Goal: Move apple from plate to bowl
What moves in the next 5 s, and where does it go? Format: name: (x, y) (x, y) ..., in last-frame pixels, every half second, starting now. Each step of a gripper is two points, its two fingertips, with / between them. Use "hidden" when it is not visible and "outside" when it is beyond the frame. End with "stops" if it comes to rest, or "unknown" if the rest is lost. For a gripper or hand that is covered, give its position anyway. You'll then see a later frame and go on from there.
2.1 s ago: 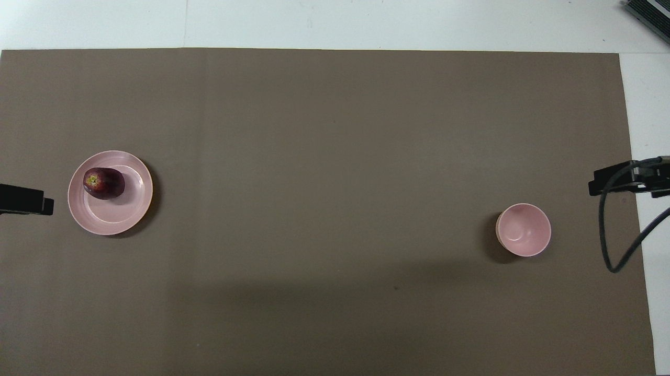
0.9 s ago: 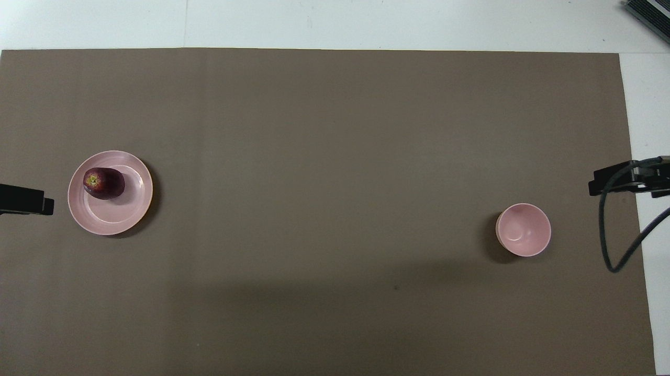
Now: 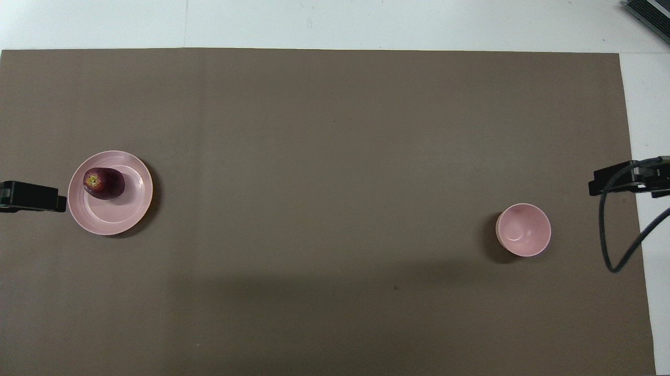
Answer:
dark red apple: (104, 183) (104, 183) (104, 183) (104, 183) (104, 183) (105, 184) (107, 187) (105, 183) (108, 167) (128, 163) (152, 164)
left gripper: (66, 204)/(61, 205) (92, 186)/(88, 188) (84, 166)/(80, 169) (112, 161)/(107, 168) (124, 169)/(117, 178) (127, 178)/(119, 186) (127, 185)/(119, 191) (123, 180)/(117, 187) (122, 161)/(118, 170) (143, 160)/(138, 166) (168, 162)/(163, 167)

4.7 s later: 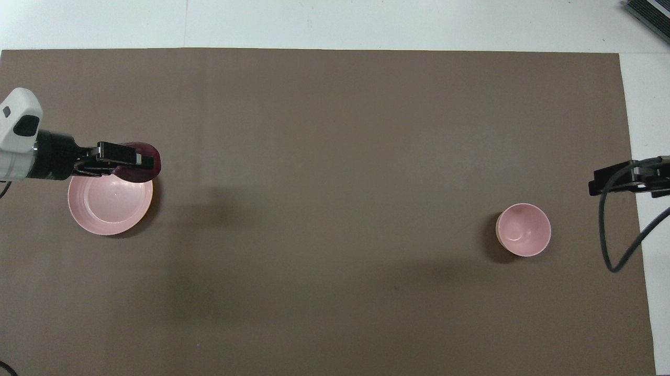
dark red apple: (136, 163) (162, 164) (205, 165) (251, 176) (289, 194) (311, 196) (319, 192) (322, 192) (323, 193) (328, 193) (358, 187)
left gripper: (153, 161)/(148, 166) (178, 163)/(174, 167) (221, 164)/(218, 168) (269, 177)/(265, 178) (309, 197)/(305, 196) (333, 199)/(328, 198) (340, 193)/(335, 193) (343, 192)/(339, 192) (344, 193)/(340, 193) (344, 189)/(340, 195) (337, 182)/(331, 191)
right gripper: (589, 188)/(595, 188) (589, 188)/(594, 188) (574, 197)/(581, 198) (515, 193)/(542, 215) (429, 167)/(457, 213) (365, 159)/(381, 214) (345, 162)/(355, 218) (324, 164)/(333, 224) (315, 168)/(323, 219) (318, 170)/(326, 216) (347, 168)/(359, 208)

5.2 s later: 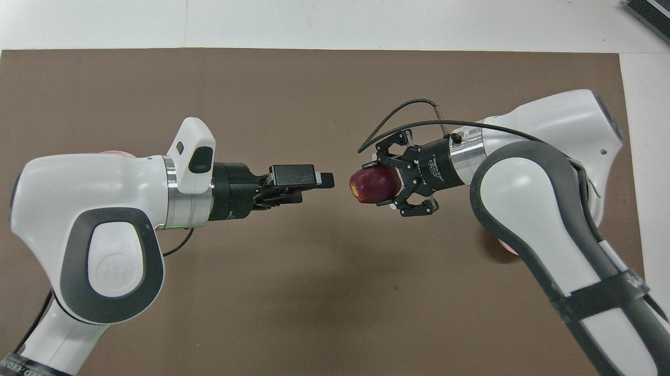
dark red apple: (375, 184) (458, 170) (506, 207) (525, 227) stops
left gripper: (334, 180)/(327, 188) (291, 181)/(284, 187) (192, 190)/(186, 191) (120, 198)/(114, 198) (69, 204)/(65, 204) (54, 203)/(50, 203) (55, 203)/(50, 203) (55, 203)/(51, 203) (53, 203)/(49, 203) (49, 203)/(45, 203) (48, 209)/(44, 208)
right gripper: (362, 166)/(377, 204) (442, 158)/(464, 186) (492, 197)/(508, 217) (511, 218)/(527, 232) (509, 210)/(530, 224) (532, 182)/(545, 185) (566, 163)/(572, 164) (577, 166)/(583, 167) (580, 167)/(586, 168) stops

